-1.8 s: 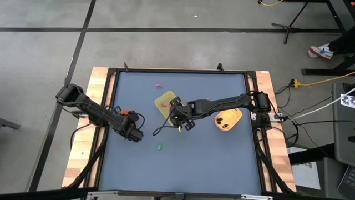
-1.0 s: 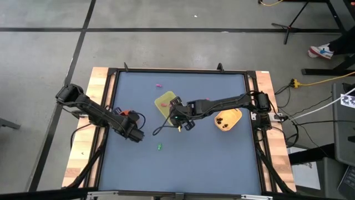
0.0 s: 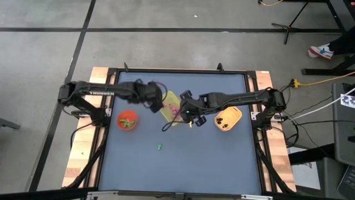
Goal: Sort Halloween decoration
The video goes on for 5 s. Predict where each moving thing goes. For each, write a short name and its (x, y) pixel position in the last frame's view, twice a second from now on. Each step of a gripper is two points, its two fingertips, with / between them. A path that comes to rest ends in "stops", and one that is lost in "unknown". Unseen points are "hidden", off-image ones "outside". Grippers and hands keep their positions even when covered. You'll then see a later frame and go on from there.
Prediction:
pink decoration: hidden hidden hidden hidden hidden (158, 87) (158, 87) (158, 87) (159, 85) (160, 80) (168, 86)
robot's left gripper: (150, 92)/(154, 97) (159, 77)/(162, 81) (157, 75)/(160, 78) (158, 81)/(161, 85) (158, 82)/(161, 85) (159, 82)/(161, 86) (159, 84)/(160, 88) (159, 85)/(160, 87) (159, 86)/(159, 86) (161, 80)/(162, 80) (170, 82)/(171, 82)

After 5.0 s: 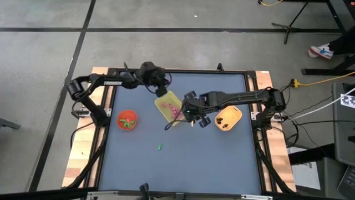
pink decoration: (168, 86) (174, 104) (174, 106) (173, 107) stops
robot's left gripper: (170, 82)/(171, 82) (177, 101)/(177, 102) (172, 106)/(172, 107) (172, 106)/(172, 106) (171, 103)/(172, 106) (171, 103)/(172, 106) (171, 100)/(172, 103) (164, 97)/(164, 99) (158, 103)/(158, 106) stops
robot's right gripper: (193, 113)/(190, 107) (193, 115)/(190, 110) (193, 115)/(190, 110) (193, 115)/(190, 110) (193, 115)/(190, 110) (193, 115)/(190, 110) (199, 114)/(197, 109) (210, 109)/(208, 104) (216, 99)/(216, 94) (209, 98)/(209, 93) (206, 94)/(209, 91)

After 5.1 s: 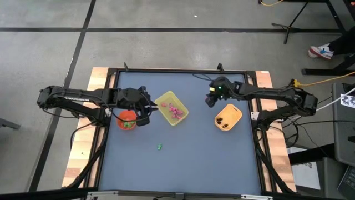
pink decoration: hidden hidden hidden hidden hidden hidden hidden hidden (187, 97) (180, 101) (179, 105)
robot's right gripper: (206, 95)/(210, 92) (208, 93)/(212, 91) (208, 94)/(212, 92) (206, 98)/(210, 95) (205, 100)/(209, 98) (205, 100)/(209, 98) (206, 99)/(208, 99) (202, 97)/(204, 96) (186, 97)/(186, 96) (179, 103)/(179, 102) (177, 108)/(178, 106)

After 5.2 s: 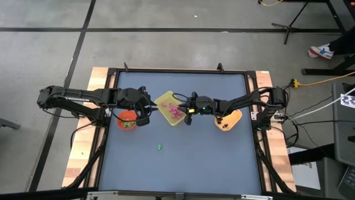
robot's left gripper: (158, 106)/(158, 109) (158, 106)/(158, 109) (158, 106)/(158, 109) (158, 106)/(158, 109) (158, 106)/(158, 109) (159, 122)/(159, 128) (160, 139)/(161, 145) (161, 143)/(162, 149) stops

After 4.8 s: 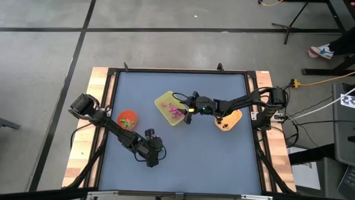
robot's left gripper: (161, 145)/(161, 151) (161, 144)/(162, 150) (161, 147)/(161, 150) (161, 149)/(161, 149) (161, 141)/(161, 142) (142, 120)/(142, 121) (129, 117)/(129, 118) (125, 118)/(126, 119) (124, 118)/(127, 122) stops
robot's right gripper: (177, 108)/(180, 102) (177, 108)/(180, 102) (177, 108)/(180, 102) (177, 109)/(180, 102) (176, 109)/(178, 103) (191, 102)/(192, 94) (215, 98)/(216, 89) (234, 96)/(234, 87) (236, 99)/(236, 91) (234, 100)/(234, 100) (232, 103)/(232, 103)

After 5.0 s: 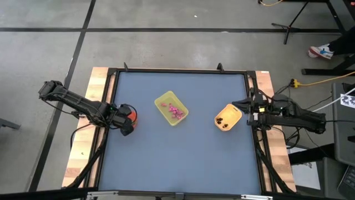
robot's left gripper: (126, 119)/(128, 123) (128, 120)/(131, 124) (134, 121)/(137, 125) (157, 111)/(158, 116) (144, 96)/(145, 96) (134, 100)/(134, 100) (132, 103)/(132, 103) (137, 106)/(137, 106) (140, 110)/(140, 110) stops
robot's right gripper: (232, 103)/(232, 103) (227, 107)/(227, 107) (224, 108)/(224, 108) stops

